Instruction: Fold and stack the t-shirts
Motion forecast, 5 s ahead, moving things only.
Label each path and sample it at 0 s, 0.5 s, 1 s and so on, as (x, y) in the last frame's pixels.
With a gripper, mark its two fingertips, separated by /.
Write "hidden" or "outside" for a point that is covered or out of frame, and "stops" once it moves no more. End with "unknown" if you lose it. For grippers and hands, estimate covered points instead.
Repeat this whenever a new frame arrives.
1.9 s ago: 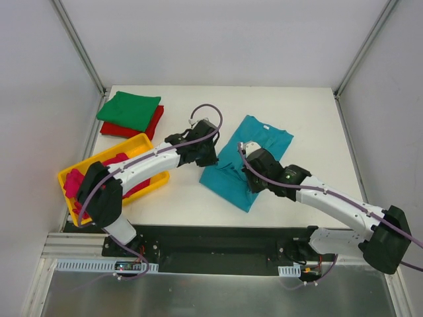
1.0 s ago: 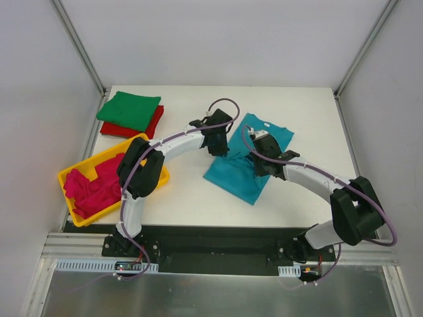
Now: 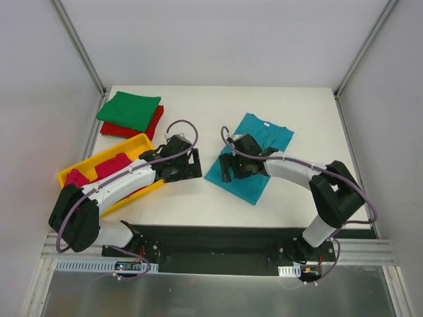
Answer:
teal t-shirt: (250, 158) (250, 158) (250, 158) (250, 158) (249, 161) (232, 182) (225, 195) (233, 189) (241, 183) (244, 182) (244, 182)
robot's left gripper: (179, 178)/(201, 175) (179, 179)/(201, 175) (193, 181)/(209, 178) (202, 179)/(212, 176) (211, 178)/(211, 178) (189, 182)/(189, 182) (180, 178)/(180, 178) (208, 159)/(208, 159) (229, 151)/(229, 151) (223, 144)/(244, 142) (218, 158)/(237, 163)
robot's right gripper: (224, 179)/(242, 174) (232, 155)/(252, 150) (236, 205)/(253, 193) (240, 205)/(252, 196) (247, 201)/(249, 199) (223, 221)/(223, 221) (211, 223)/(211, 223) (242, 202)/(242, 202) (263, 190)/(263, 190) (276, 170)/(299, 174) (256, 190)/(275, 191)

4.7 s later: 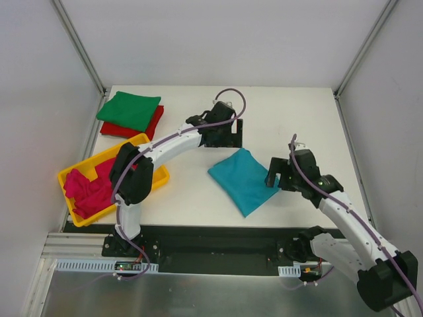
teal t-shirt: (244, 182) (244, 182) (244, 182) (244, 181) (203, 156) (169, 126) (156, 99) (145, 86) (138, 101) (134, 106) (130, 107)
robot's left gripper: (220, 146)/(241, 146) (219, 160)/(237, 166) (222, 162)/(236, 167) (228, 167)/(229, 167) (182, 140)/(183, 140) (155, 109)/(155, 109) (149, 87)/(149, 87) (141, 71)/(142, 71) (127, 78)/(128, 79) (117, 88)/(127, 90) (108, 83)/(132, 84)
robot's right gripper: (266, 180)/(288, 183) (257, 191)/(276, 193) (258, 195)/(278, 195) (265, 192)/(285, 192) (278, 185)/(301, 187) (278, 186)/(301, 188) (278, 188)/(300, 190) (277, 189)/(300, 191) (278, 189)/(300, 191) (280, 189)/(303, 192) (281, 187)/(304, 190)

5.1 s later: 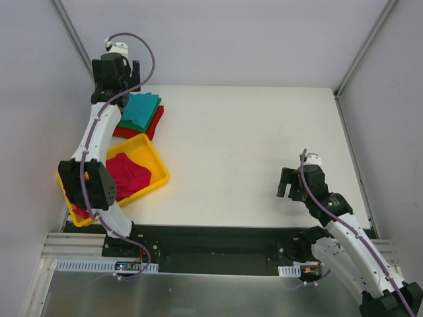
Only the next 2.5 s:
robot's left gripper: (106, 80)/(131, 80) (108, 91)/(131, 89) (109, 112)/(129, 108) (107, 109)/(127, 102) (134, 128)/(157, 120) (142, 180)/(163, 172)
robot's right gripper: (280, 187)/(303, 190) (278, 187)/(301, 189) (278, 188)/(301, 191) (279, 188)/(302, 190) (284, 181)/(308, 186) (290, 180)/(314, 185)

